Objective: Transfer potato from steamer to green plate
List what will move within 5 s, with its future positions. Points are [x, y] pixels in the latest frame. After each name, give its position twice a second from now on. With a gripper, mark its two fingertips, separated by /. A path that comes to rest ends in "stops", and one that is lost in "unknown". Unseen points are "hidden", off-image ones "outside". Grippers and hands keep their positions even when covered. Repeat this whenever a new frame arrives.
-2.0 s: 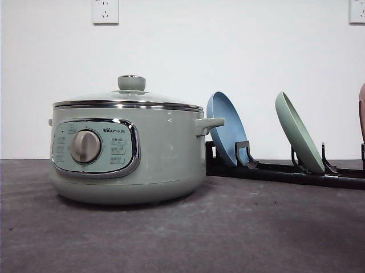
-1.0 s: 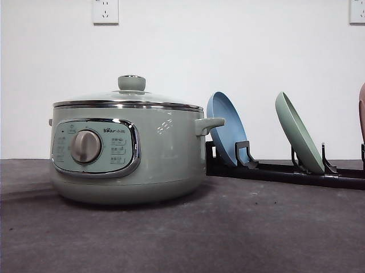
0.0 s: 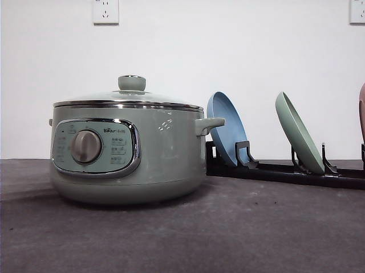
green plate: [300, 133] [300, 133] [300, 133] [300, 133] [300, 133] [300, 133] [299, 133] [296, 85] [306, 31] [321, 19] [327, 77]
right gripper: outside outside [301, 9]/[342, 23] [258, 55]/[302, 74] [261, 75]/[294, 89] [267, 90]/[288, 99] [272, 97]/[285, 98] [273, 48]/[284, 45] outside outside [301, 55]/[311, 44]

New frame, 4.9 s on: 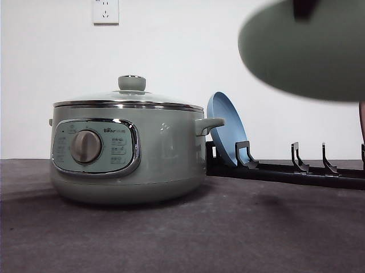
green plate: [326, 49] [321, 166] [308, 219] [305, 228] stops
left gripper: outside outside outside outside outside outside [69, 27]/[113, 4] [85, 50]/[129, 33] [103, 74]/[145, 64] [115, 89]/[153, 84] [119, 89]/[149, 86]
right gripper: [301, 20]/[311, 10] [286, 164]/[296, 152] [256, 232]/[271, 214] [256, 185]/[293, 157] [289, 34]/[359, 0] outside outside outside outside outside outside

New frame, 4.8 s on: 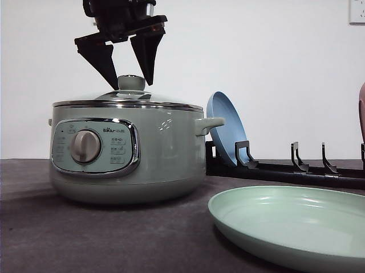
glass steamer lid: [128, 98] [128, 98] [126, 70] [101, 43] [48, 42] [16, 46] stops
orange-brown potato: hidden hidden hidden hidden hidden hidden hidden hidden hidden [140, 90] [189, 31]
left gripper: [117, 89]/[151, 85] [121, 89]/[147, 88] [117, 58]/[143, 57] [90, 27]/[117, 27] [37, 26]/[63, 28] [1, 30]/[27, 32] stops
right gripper: outside outside outside outside outside outside [158, 49]/[195, 75] [143, 99]/[172, 115] [129, 150]/[150, 154] [127, 114]/[152, 111] outside

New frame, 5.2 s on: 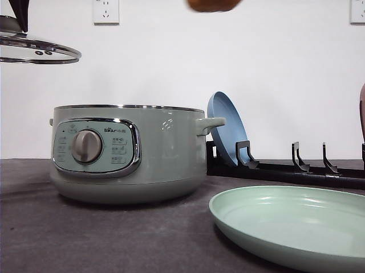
glass steamer lid: [14, 46] [14, 46] [14, 46] [14, 46] [14, 46] [14, 46] [21, 45] [50, 42] [104, 34] [112, 53] [120, 74]
orange-brown potato: [213, 1] [287, 59] [322, 143] [319, 195] [315, 206] [312, 206] stops
left gripper: [0, 30]/[26, 32] [0, 30]/[26, 32] [0, 30]/[25, 32] [0, 30]/[25, 32] [0, 30]/[25, 32] [0, 30]/[25, 32] [6, 30]/[32, 32] [38, 26]/[66, 28] [94, 16]/[122, 15] [103, 37]/[130, 37] [112, 60]/[139, 60]
right gripper: outside [301, 113]/[334, 102] [300, 157]/[332, 148] [297, 207]/[329, 199] [289, 176]/[330, 179] [281, 113]/[334, 135] outside outside outside outside outside

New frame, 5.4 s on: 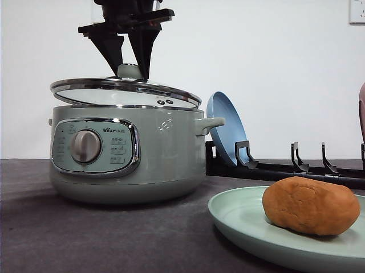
glass steamer lid: [127, 90] [127, 93] [129, 93] [129, 95] [131, 97] stops
left gripper: [119, 78]/[147, 79] [120, 83]/[147, 84] [121, 83]/[148, 84] [121, 86]/[148, 86] [123, 89]/[149, 89] [123, 89]/[150, 90] [118, 77]/[154, 74] outside outside outside outside

